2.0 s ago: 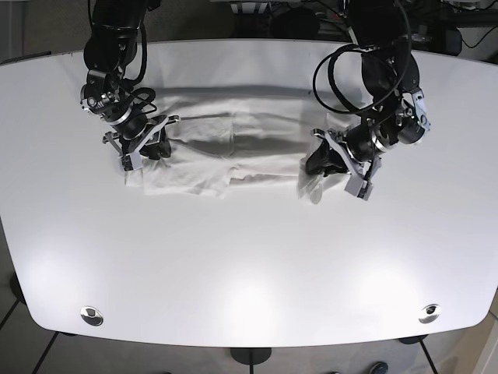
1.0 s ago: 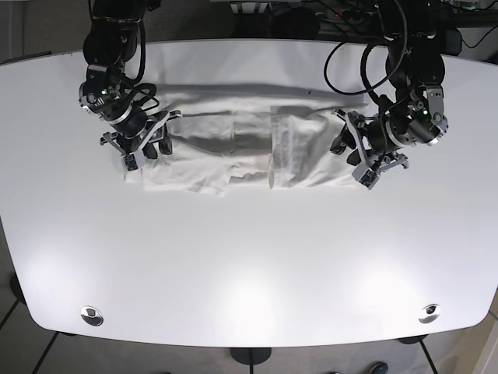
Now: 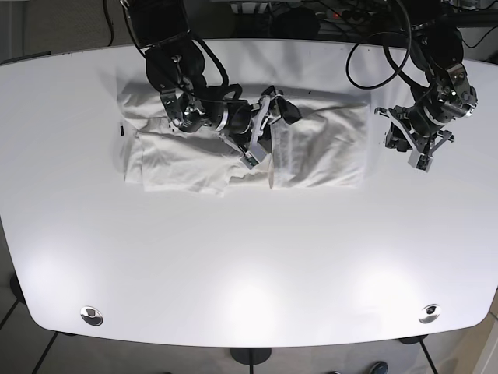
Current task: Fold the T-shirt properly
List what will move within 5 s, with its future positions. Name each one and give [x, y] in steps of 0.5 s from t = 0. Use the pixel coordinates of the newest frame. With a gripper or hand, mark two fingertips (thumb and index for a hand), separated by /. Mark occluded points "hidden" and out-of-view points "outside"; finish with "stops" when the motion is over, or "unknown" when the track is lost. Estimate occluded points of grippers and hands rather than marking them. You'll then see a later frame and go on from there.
white T-shirt with orange print: [243, 139] [241, 139] [233, 137] [234, 137] [238, 140] [240, 144] [242, 149] [247, 153] [250, 153] [253, 152] [257, 152]
robot's left gripper: [400, 155]/[392, 152] [401, 155]/[393, 152] [373, 175]/[358, 166] [345, 140]/[341, 137] [348, 141]/[343, 138] [313, 149]/[308, 147] [290, 149]/[286, 147] [289, 149]/[285, 147] [398, 143]/[393, 142] [376, 150]/[370, 147] [379, 149]/[373, 147]
robot's right gripper: [294, 122]/[274, 134] [277, 122]/[276, 123] [246, 122]/[218, 136] [124, 158]/[102, 154] [161, 145]/[156, 145] [149, 177]/[146, 177] [239, 168]/[236, 170] [292, 145]/[260, 168] [272, 144]/[244, 165] [292, 95]/[271, 123] [290, 123]/[288, 126]

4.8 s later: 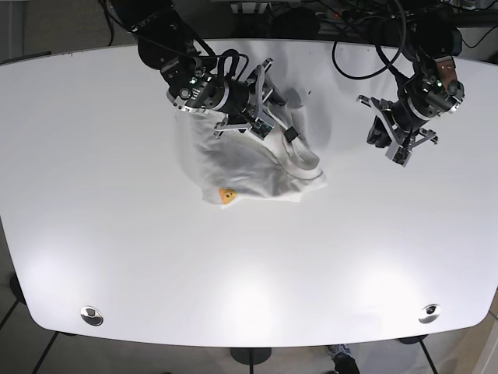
white T-shirt with orange print: [255, 152] [259, 152] [260, 152] [261, 149] [257, 146] [266, 160] [286, 167] [291, 168] [332, 160] [403, 147] [475, 134]
robot's left gripper: [379, 149]/[373, 147] [378, 150]/[373, 147] [328, 155]/[323, 150] [310, 136]/[305, 132] [310, 138]/[306, 133] [322, 196]/[318, 193] [339, 240]/[314, 230] [305, 198]/[278, 191] [388, 173]/[364, 164] outside/[494, 121] [491, 168]/[471, 154]
robot's right gripper: [280, 108]/[270, 119] [313, 129]/[306, 137] [245, 182]/[213, 200] [219, 188]/[209, 191] [193, 209]/[183, 211] [200, 166]/[191, 169] [248, 134]/[239, 140] [214, 157]/[204, 161] [201, 163]/[191, 167] [202, 167]/[192, 172] [208, 154]/[197, 159]

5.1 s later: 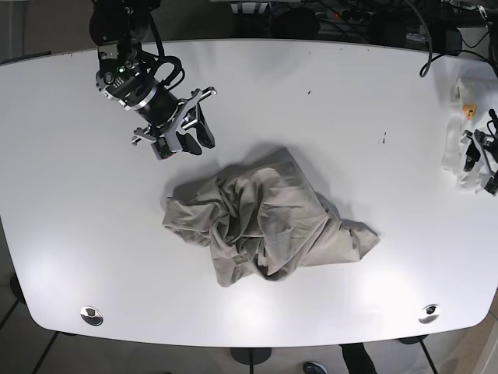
white T-shirt with orange print: [475, 134] [475, 134] [475, 134] [476, 136] [482, 269] [470, 328] hidden hidden hidden hidden hidden
beige T-shirt: [268, 222] [268, 222] [268, 222] [268, 222] [269, 222] [262, 255] [227, 297] [219, 300] [234, 244] [234, 199] [233, 184]
human hand: outside outside [480, 270]/[492, 258] [482, 206]/[489, 182] outside outside outside outside outside outside outside
robot's left gripper: [488, 177]/[467, 163] [414, 190]/[387, 176] [385, 179]/[356, 169] [380, 172]/[352, 162] [376, 169]/[349, 160] [377, 174]/[350, 165] [375, 177]/[347, 166] [372, 179]/[344, 168] [395, 191]/[366, 182] [416, 190]/[388, 184] [418, 193]/[390, 187]
robot's right gripper: [209, 147]/[198, 153] [209, 140]/[198, 146] [209, 199]/[180, 213] [242, 257]/[214, 268] [240, 231]/[235, 232] [231, 298]/[226, 300] outside outside [227, 244]/[223, 247] [227, 114]/[223, 116] [245, 170]/[209, 192]

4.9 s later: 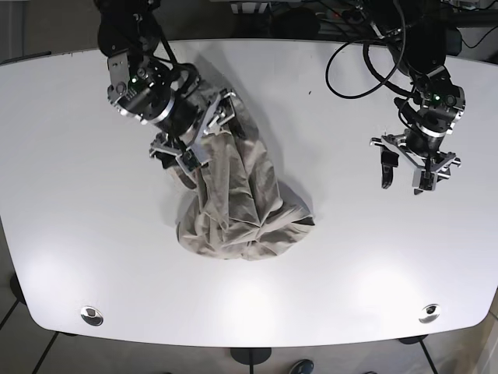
beige T-shirt: [233, 185] [233, 180] [232, 175] [233, 199] [238, 263] [251, 295] [258, 294] [257, 292] [254, 291] [259, 289] [311, 335]
robot's left gripper: [418, 194]/[390, 188] [418, 192]/[390, 186] [417, 192]/[389, 186] [410, 194]/[382, 188] [375, 176]/[348, 164] [373, 177]/[339, 161] [335, 216]/[303, 204] [311, 240]/[283, 233] [275, 224]/[274, 224] [341, 262]/[340, 262] outside
robot's right gripper: [242, 138]/[206, 160] [265, 234]/[232, 251] [256, 222]/[232, 231] [258, 280]/[256, 281] outside outside outside outside outside outside outside

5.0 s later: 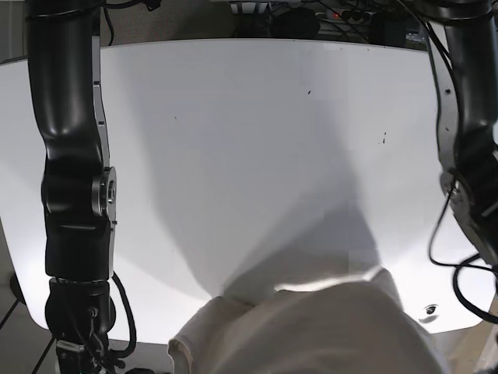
beige T-shirt: [311, 335] [300, 319] [283, 247] [272, 205] [270, 206] [269, 207] [271, 206] [274, 210] stops
robot's left gripper: outside [460, 323]/[459, 322] [443, 196]/[442, 196] [445, 138]/[444, 138] [449, 117]/[448, 117] [438, 193]/[437, 192] [456, 229]/[430, 218] [476, 234]/[451, 231] [492, 201]/[466, 199] [464, 205]/[440, 203] [444, 196]/[430, 194]
robot's right gripper: outside [149, 361]/[147, 362] [145, 198]/[143, 198] [131, 122]/[129, 122] [126, 108]/[125, 108] [128, 137]/[126, 137] [136, 154]/[113, 150] [147, 131]/[115, 132] [194, 107]/[170, 117] [184, 112]/[182, 113] [171, 121]/[169, 122]

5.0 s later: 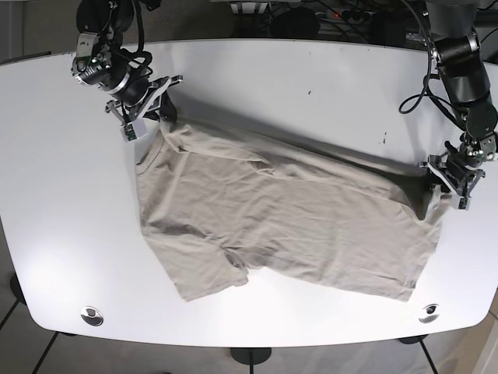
beige T-shirt: [275, 210] [276, 196] [276, 181] [277, 176] [278, 177] [280, 177] [280, 179] [280, 182] [280, 182] [280, 178] [282, 162]
robot's left gripper: [444, 196]/[430, 194] [458, 183]/[457, 183] [484, 152]/[477, 150] [495, 178]/[467, 171] [465, 155]/[438, 149] [465, 172]/[465, 172] [478, 184]/[478, 184] [475, 180]/[475, 180] [490, 173]/[468, 172] [460, 147]/[455, 147] [477, 106]/[477, 106]
robot's right gripper: [171, 121]/[169, 122] [146, 112]/[144, 113] [139, 105]/[137, 106] [137, 105]/[135, 106] [144, 105]/[142, 106] [144, 108]/[142, 108] [130, 110]/[128, 111] [127, 135]/[111, 139] [143, 121]/[114, 130] [133, 128]/[125, 129] [128, 89]/[125, 89]

